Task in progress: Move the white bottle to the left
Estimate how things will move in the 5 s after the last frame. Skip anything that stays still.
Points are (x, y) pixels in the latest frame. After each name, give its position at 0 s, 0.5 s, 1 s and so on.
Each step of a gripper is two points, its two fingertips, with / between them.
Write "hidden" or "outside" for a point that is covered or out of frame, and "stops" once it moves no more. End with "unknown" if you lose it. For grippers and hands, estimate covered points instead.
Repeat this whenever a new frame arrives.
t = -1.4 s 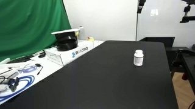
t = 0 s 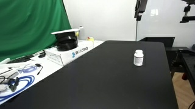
white pill bottle: (139, 58) (139, 58) (139, 58) (139, 58) (139, 58) (139, 58) (139, 58) (137, 56) (134, 54) (123, 50) (113, 50)
robot gripper: (138, 21)/(135, 18) (143, 32)/(139, 28) (145, 41)/(139, 37) (144, 48)/(138, 43) (143, 51)/(137, 46) (142, 53)/(136, 48) (141, 56)/(136, 51) (139, 54)/(135, 50) (136, 51)/(133, 48) (125, 47)/(123, 44) (114, 46)/(112, 43)

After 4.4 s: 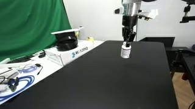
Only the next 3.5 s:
white pill bottle: (126, 50) (113, 50) (112, 52) (111, 54) (110, 62) (109, 67) (110, 70) (110, 71)
robot gripper: (128, 47)/(125, 44) (115, 46)/(113, 43) (113, 48)/(111, 44) (113, 51)/(110, 47) (111, 59)/(108, 55) (110, 63)/(108, 59) (111, 67)/(108, 63) (109, 65)/(104, 59)

